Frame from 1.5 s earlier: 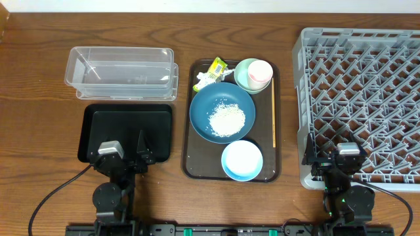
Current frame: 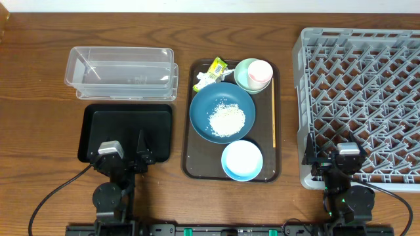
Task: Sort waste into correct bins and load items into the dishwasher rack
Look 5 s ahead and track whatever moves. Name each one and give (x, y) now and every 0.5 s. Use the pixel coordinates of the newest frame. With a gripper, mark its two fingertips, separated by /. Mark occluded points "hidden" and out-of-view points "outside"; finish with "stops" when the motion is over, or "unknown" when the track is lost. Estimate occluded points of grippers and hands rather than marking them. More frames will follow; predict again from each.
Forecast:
left gripper: (100, 133)/(142, 130) (100, 133)/(142, 130) (100, 133)/(142, 130) (100, 133)/(142, 130) (112, 133)/(151, 135) (123, 132)/(160, 140) (151, 125)/(179, 142) (190, 114)/(204, 142) (224, 106)/(229, 141) (239, 110)/(249, 130) (247, 114)/(263, 125)

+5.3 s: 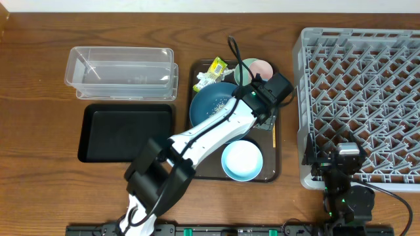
dark blue plate: (222, 112) (222, 112) (222, 112) (221, 112) (220, 112) (215, 112) (192, 116) (165, 118) (161, 121) (165, 118) (159, 112)
white rice: (227, 120) (227, 120) (226, 120) (225, 119) (225, 119) (212, 120) (187, 127) (157, 131) (153, 134) (157, 131) (150, 130)
left gripper: (245, 115)/(266, 127) (246, 117)/(262, 128) (248, 119)/(259, 126) (249, 120)/(256, 125) (250, 121)/(255, 124) (248, 119)/(253, 123) (223, 111)/(228, 114) (191, 103)/(196, 106) (181, 102)/(186, 105) (179, 101)/(183, 101) (167, 95)/(169, 93)

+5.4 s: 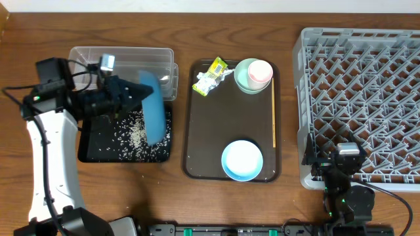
dark blue plate: (152, 108) (139, 103) (134, 109) (130, 115) (120, 124) (123, 119) (149, 105) (185, 105) (214, 105) (218, 107) (217, 109)
left gripper: (152, 90)/(154, 88) (133, 86)/(133, 83) (125, 90)/(126, 87) (118, 94)/(119, 91) (117, 105)/(118, 101) (131, 108)/(133, 104) (167, 104)/(170, 100) (208, 112)/(213, 112) (242, 119)/(248, 123) (243, 124)/(251, 130) (229, 124)/(243, 136)

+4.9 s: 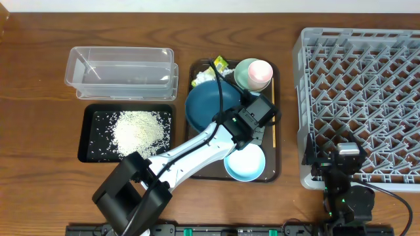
left gripper: (240, 126)/(255, 138) (182, 115)/(196, 128) (125, 105)/(138, 119) (87, 119)/(109, 132) (80, 121)/(104, 134) stops
right gripper: (310, 134)/(351, 133) (310, 134)/(351, 133) (310, 134)/(351, 133) (310, 134)/(351, 133) (306, 134)/(347, 132) (296, 144)/(324, 136) (280, 162)/(284, 147) (275, 163)/(272, 148) (247, 175)/(243, 157) (214, 186)/(223, 168) (214, 179)/(231, 167)

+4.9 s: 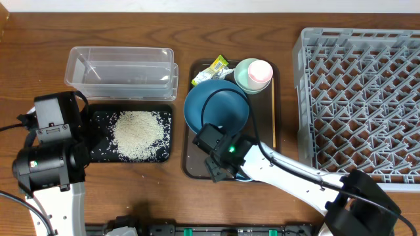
light blue bowl: (245, 161) (245, 161) (243, 161) (241, 157) (266, 128) (298, 99) (347, 77) (346, 84) (344, 91) (343, 95) (347, 101)
right gripper: (214, 180)/(231, 167) (215, 178)/(232, 165) (219, 172)/(230, 165) (221, 168)/(226, 164) (247, 139)/(252, 135) (282, 109)/(285, 105) (338, 83)/(336, 78) (343, 85)/(342, 81) (349, 87)/(348, 83) (348, 90)/(348, 86) (358, 101)/(358, 97)

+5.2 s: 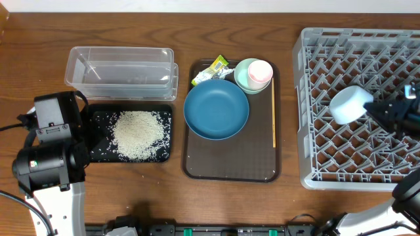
light blue bowl: (350, 105) (349, 111) (348, 113) stops
right gripper: (365, 108)/(366, 104) (383, 113)/(384, 108) (376, 107)/(375, 100) (358, 98)/(352, 90) (359, 110)/(350, 101) (360, 113)/(354, 106) (359, 115)/(354, 109) (348, 115)/(337, 104) (348, 116)/(339, 108) (352, 112)/(346, 106) (357, 113)/(352, 109)

